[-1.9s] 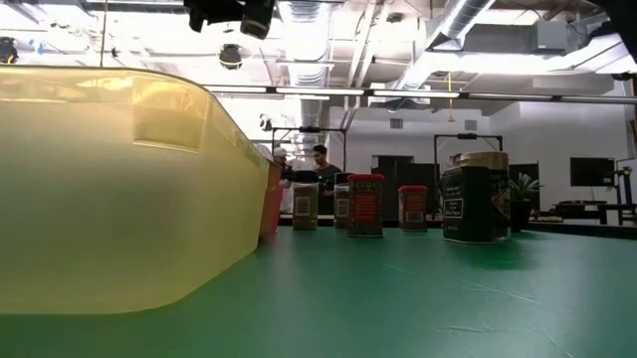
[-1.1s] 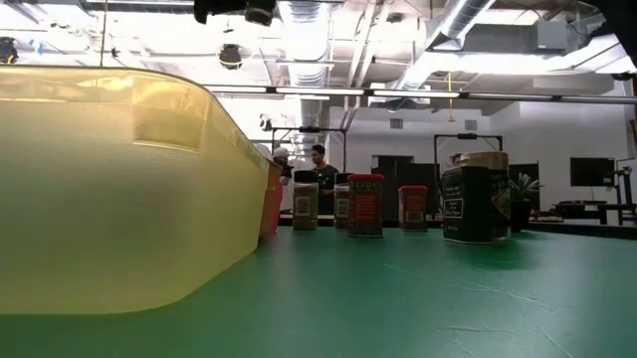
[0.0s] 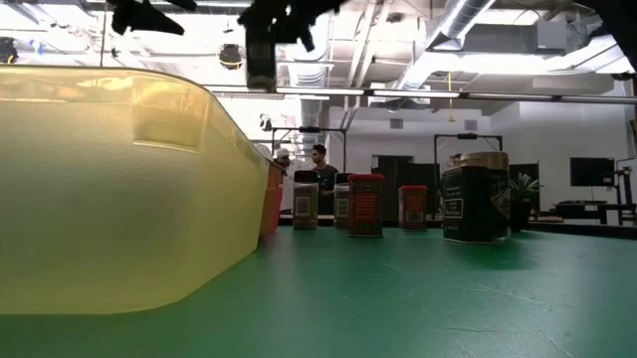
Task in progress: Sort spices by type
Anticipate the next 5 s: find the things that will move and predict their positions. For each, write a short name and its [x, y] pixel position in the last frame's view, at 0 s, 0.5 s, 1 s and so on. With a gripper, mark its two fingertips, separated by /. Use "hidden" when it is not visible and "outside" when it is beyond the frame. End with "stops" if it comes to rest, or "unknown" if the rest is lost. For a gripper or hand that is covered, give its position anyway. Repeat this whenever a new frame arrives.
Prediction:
robot's left gripper: [188, 35]/[198, 14] [185, 38]/[197, 16] [184, 42]/[196, 21] [183, 43]/[195, 22] [184, 43]/[196, 22] [187, 43]/[197, 20] [205, 91]/[211, 72] [236, 78]/[240, 57] [236, 78]/[240, 55] [234, 79]/[238, 52] [233, 78]/[238, 47]
robot's right gripper: [239, 20]/[250, 40] [224, 88]/[241, 102] [212, 138]/[231, 149] [219, 155]/[238, 161] [218, 162]/[239, 170] [246, 117]/[269, 131] [323, 138]/[342, 148] [358, 145]/[384, 157] [355, 158]/[395, 170] [339, 172]/[385, 188] [345, 189]/[393, 199]

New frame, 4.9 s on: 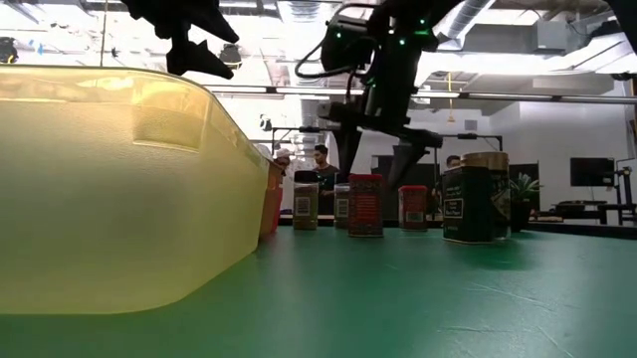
red spice tin: [365, 205] [376, 205] [369, 196] [328, 120] [302, 73] [283, 59] [279, 57] [260, 69] [237, 86] hidden hidden
robot's left gripper: [233, 78]/[238, 47] [233, 78]/[238, 48] [233, 65]/[229, 26] [237, 61]/[230, 23] [272, 71]/[269, 40] [280, 62]/[274, 26] [280, 60]/[276, 38] [278, 55]/[273, 35] [239, 88]/[236, 70] [194, 135]/[195, 123] [171, 154]/[176, 145]
robot's right gripper: [342, 183]/[389, 193] [349, 199]/[390, 208] [350, 190]/[369, 198] [319, 106]/[329, 122] [295, 58]/[303, 80] [275, 40]/[283, 64] [273, 35]/[280, 60] [269, 19]/[275, 51] [287, 7]/[300, 52] [294, 8]/[311, 42] [305, 35]/[327, 60]

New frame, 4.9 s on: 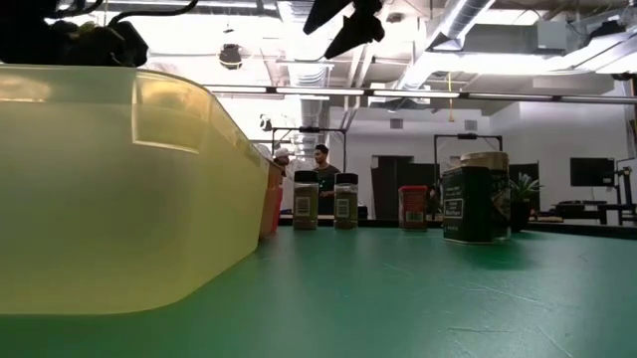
red spice tin with barcode: [413, 208] [413, 208] [413, 208] [413, 208] [413, 208] [413, 208] [413, 208] [413, 208] [410, 205] [392, 192] [375, 179]
robot's left gripper: [174, 150]/[177, 140] [163, 178]/[170, 174] [158, 182]/[164, 176] [170, 135]/[172, 119] [194, 66]/[201, 42] [195, 64]/[203, 36] [195, 66]/[204, 36] [195, 66]/[203, 35] [192, 64]/[197, 30] [192, 58]/[196, 25] [201, 46]/[204, 17]
robot's right gripper: [304, 34]/[326, 59] [305, 36]/[327, 61] [307, 38]/[328, 62] [317, 49]/[338, 70] [358, 112]/[382, 120] [395, 165]/[425, 166] [395, 180]/[427, 182] [395, 192]/[429, 197] [396, 200]/[425, 204] [387, 198]/[409, 203] [366, 159]/[384, 174]

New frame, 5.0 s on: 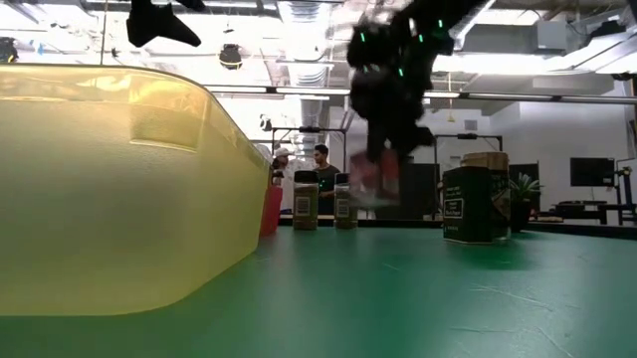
red spice tin with barcode: [375, 179] [295, 94] [252, 97] [218, 121] [217, 147] hidden hidden hidden hidden hidden hidden
robot's left gripper: [201, 46]/[204, 17] [205, 51]/[209, 29] [205, 52]/[210, 35] [203, 43]/[197, 17] [197, 45]/[191, 18] [199, 50]/[197, 23] [207, 78]/[210, 53] [227, 91]/[231, 73] [237, 76]/[240, 59] [240, 56]/[244, 35] [243, 52]/[247, 26]
robot's right gripper: [366, 159]/[384, 174] [287, 48]/[303, 84] [248, 66]/[270, 106] [201, 87]/[226, 123] [215, 120]/[235, 144] [218, 128]/[233, 148] [245, 150]/[257, 166] [272, 116]/[286, 133] [313, 115]/[330, 124] [331, 132]/[350, 138] [311, 127]/[327, 133]

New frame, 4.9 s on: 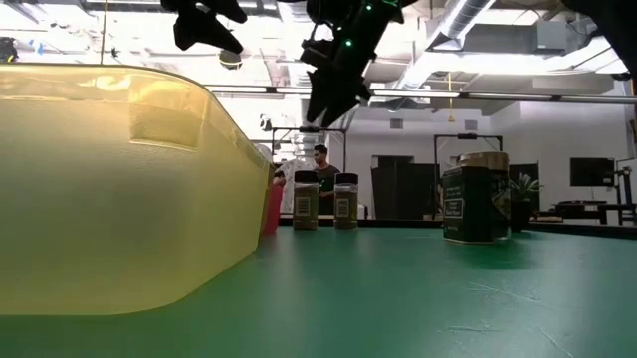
black-lidded spice jar: [345, 201] [345, 201] [346, 201] [346, 201] [346, 201] [347, 176] [337, 131] [298, 87] [284, 75] [277, 69] [245, 71]
robot's left gripper: [242, 53]/[246, 28] [247, 47]/[251, 19] [254, 20]/outside outside [233, 18]/outside [231, 14]/outside [247, 73]/[251, 52] [275, 64]/[274, 36] [283, 88]/[280, 64] [281, 91]/[279, 69] [262, 90]/[262, 75]
robot's right gripper: [308, 122]/[324, 128] [339, 146]/[358, 149] [332, 159]/[353, 162] [327, 185]/[349, 186] [337, 187]/[350, 188] [355, 176]/[365, 178] [330, 104]/[343, 114] [297, 57]/[310, 77] [286, 41]/[300, 66] [278, 30]/[291, 57] [288, 25]/[304, 59]

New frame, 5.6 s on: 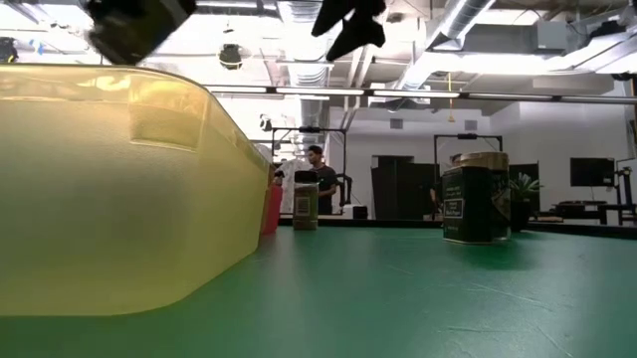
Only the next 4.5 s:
black-lidded spice jar: [145, 15] [62, 28] [43, 61] hidden hidden hidden hidden hidden hidden hidden
robot's left gripper: [154, 49]/[146, 26] [86, 60]/[74, 29] [48, 97]/[23, 67] [63, 162]/[52, 143] [61, 197]/[41, 176] [62, 198]/[39, 181] [16, 216]/outside outside outside outside
robot's right gripper: [312, 38]/[327, 63] [314, 50]/[329, 71] [304, 39]/[324, 64] outside/[341, 20] outside outside outside outside outside outside

